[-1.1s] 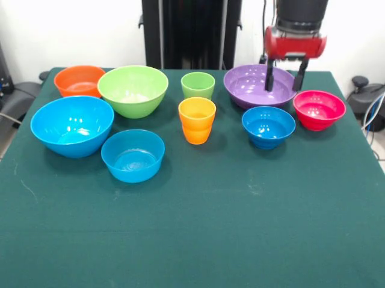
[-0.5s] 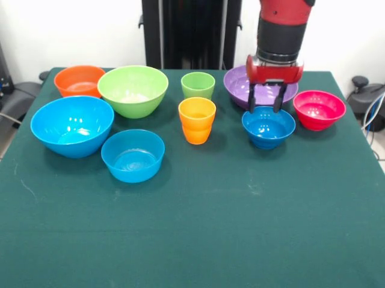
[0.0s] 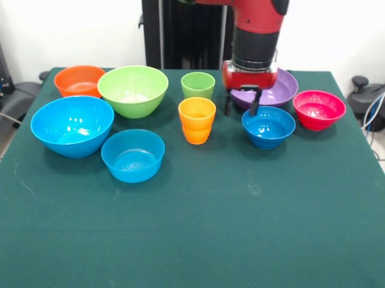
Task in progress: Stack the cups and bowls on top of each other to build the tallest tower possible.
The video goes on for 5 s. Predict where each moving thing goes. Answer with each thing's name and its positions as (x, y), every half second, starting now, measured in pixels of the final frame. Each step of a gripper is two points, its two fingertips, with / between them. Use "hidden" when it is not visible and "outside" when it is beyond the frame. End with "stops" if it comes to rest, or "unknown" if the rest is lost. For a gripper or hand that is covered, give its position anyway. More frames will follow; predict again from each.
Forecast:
gripper: (254, 116)/(235, 116) (238, 114)/(218, 114) (240, 110)/(220, 110) (238, 108)/(216, 108) (233, 105)/(213, 105) (210, 104)/(190, 104) (191, 102)/(171, 102) (183, 107)/(163, 107) (187, 114)/(167, 116) (185, 111)/(165, 113) (180, 98)/(159, 101)

